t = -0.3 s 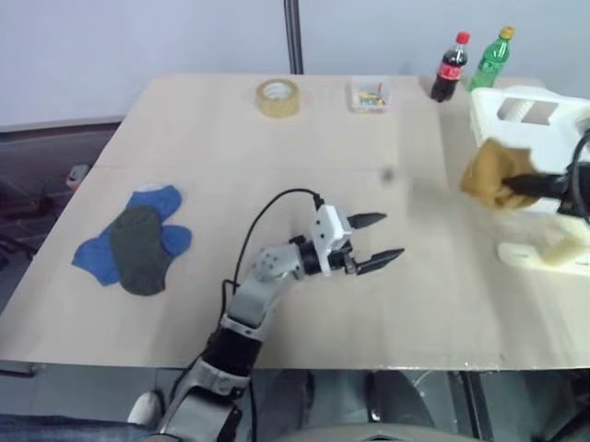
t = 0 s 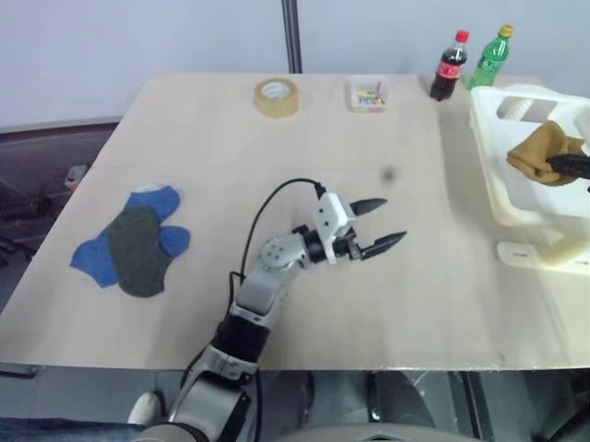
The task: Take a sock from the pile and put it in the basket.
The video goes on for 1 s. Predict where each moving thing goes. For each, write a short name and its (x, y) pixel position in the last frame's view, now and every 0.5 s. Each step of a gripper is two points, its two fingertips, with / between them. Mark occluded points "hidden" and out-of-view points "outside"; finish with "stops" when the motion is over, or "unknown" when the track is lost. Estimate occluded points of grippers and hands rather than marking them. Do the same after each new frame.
mustard brown sock: (545, 154) (535, 187) (533, 188)
left gripper: (388, 201)/(407, 232) (385, 192)/(405, 221) (352, 208)/(371, 236)
right gripper: (547, 162)/(548, 158) (536, 191)/(537, 187) (479, 180)/(511, 159)

